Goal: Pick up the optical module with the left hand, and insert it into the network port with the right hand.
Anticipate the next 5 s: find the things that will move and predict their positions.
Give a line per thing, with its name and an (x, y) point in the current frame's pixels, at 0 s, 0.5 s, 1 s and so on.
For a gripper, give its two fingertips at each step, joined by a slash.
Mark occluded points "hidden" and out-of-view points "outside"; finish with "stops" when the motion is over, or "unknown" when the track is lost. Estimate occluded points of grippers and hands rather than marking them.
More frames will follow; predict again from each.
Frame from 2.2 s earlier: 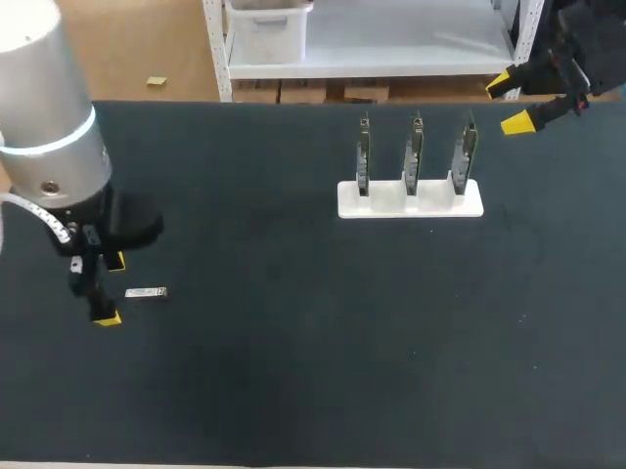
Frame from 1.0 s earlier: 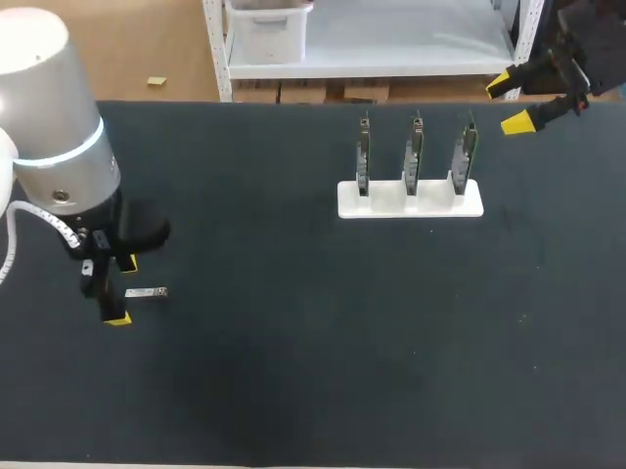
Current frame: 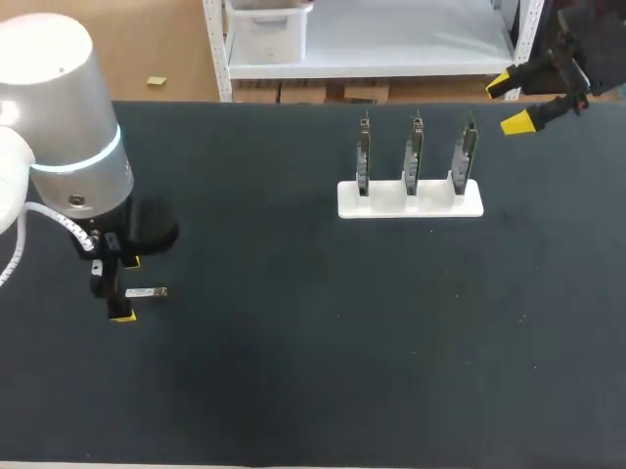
small silver optical module: (147, 293) (147, 293) (147, 293) (147, 293) (147, 293) (149, 295) (164, 235) (219, 103) hidden hidden (466, 16)
robot's left gripper: (131, 268)/(127, 317) (135, 270)/(132, 321) (138, 286)/(139, 336) (137, 287)/(137, 337) (134, 283)/(131, 332) (134, 292)/(132, 316) (143, 256)/(144, 263) (197, 95)/(199, 103) outside (452, 7)/(454, 14) (462, 31)/(462, 36)

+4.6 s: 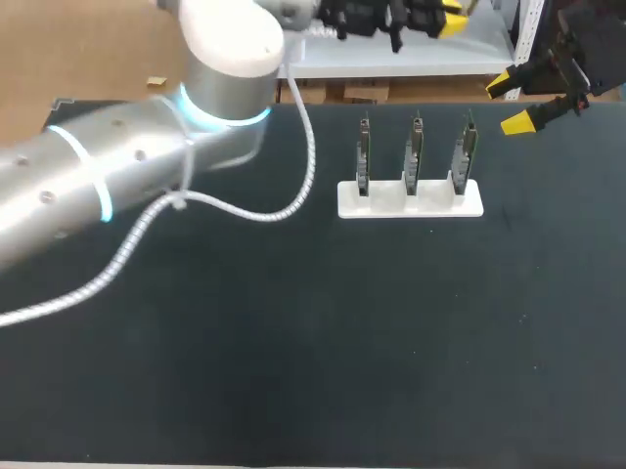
small silver optical module: (472, 5) (464, 19) (461, 29) (465, 38) (472, 52) (481, 69) (480, 75) (482, 84) stops
robot's left gripper: (462, 19)/(464, 25) (459, 33)/(460, 38) (458, 37)/(458, 43) (461, 51)/(462, 57) (466, 66)/(468, 72) (476, 82)/(478, 88) (474, 89)/(476, 95) (476, 98)/(478, 103) stops

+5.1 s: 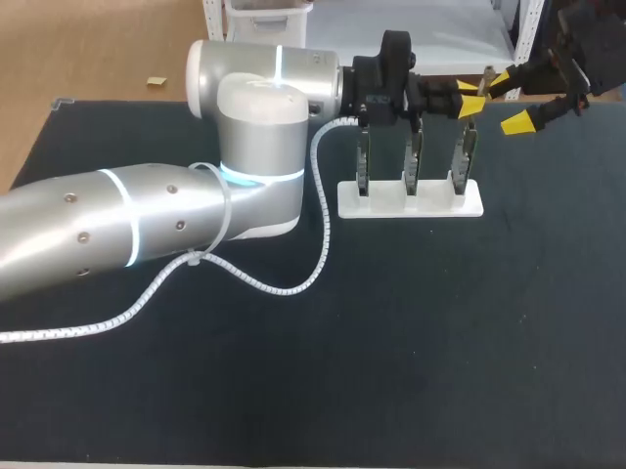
robot's right gripper: (503, 129)/(489, 96) (503, 129)/(489, 96) (503, 129)/(489, 96) (503, 129)/(489, 96) (503, 129)/(489, 96) (502, 125)/(489, 92) (503, 101)/(489, 64) (494, 100)/(481, 65) (490, 96)/(479, 66) (484, 85)/(482, 79) (483, 87)/(481, 81)

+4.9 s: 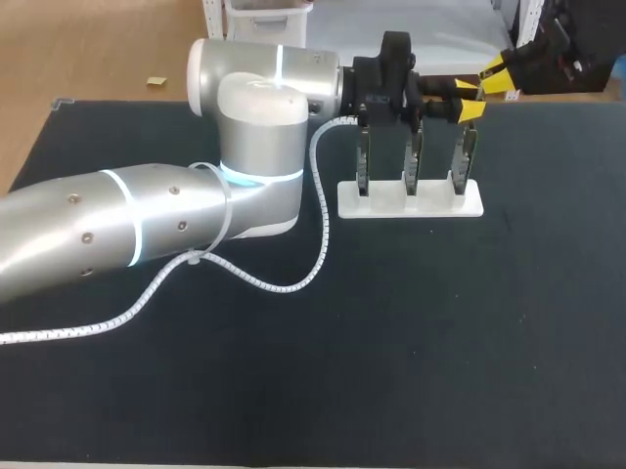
small silver optical module: (482, 87) (481, 88) (480, 90) (479, 91) (478, 93) (478, 94) (480, 92) (481, 92) (482, 96) (478, 104) (474, 111)
robot's left gripper: (478, 97)/(481, 108) (463, 84)/(474, 122) (446, 96)/(456, 135) (447, 110)/(454, 149) (449, 118)/(455, 155) (450, 125)/(455, 163) stops
robot's right gripper: (483, 87)/(481, 81) (483, 86)/(481, 81) (482, 86)/(481, 81) (481, 87)/(479, 81) (481, 88)/(479, 83) (481, 88)/(479, 83) (482, 88)/(480, 82) (483, 87)/(481, 82) (484, 90)/(482, 84) (479, 97)/(477, 91) (477, 106)/(475, 100)

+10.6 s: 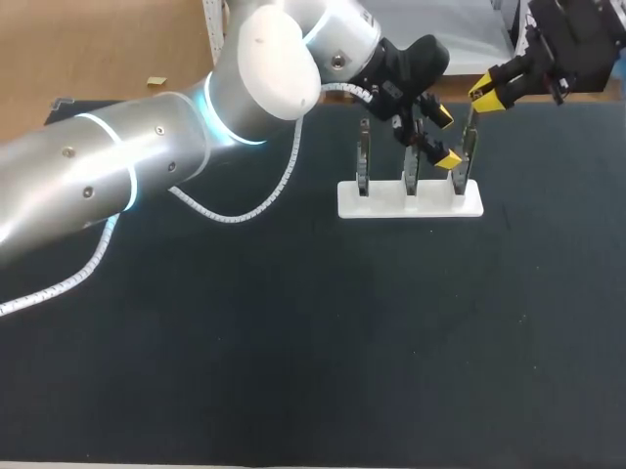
small silver optical module: (472, 112) (472, 117) (471, 121) (470, 126) (469, 130) (468, 133) stops
robot's right gripper: (475, 106)/(473, 100) (476, 108)/(474, 101) (475, 113)/(473, 107) (474, 120)/(472, 113) (478, 124)/(470, 97) (492, 112)/(483, 83) (479, 108)/(478, 106) (474, 111)/(474, 111) (474, 117)/(474, 117) (474, 120)/(474, 120) (476, 107)/(476, 107)

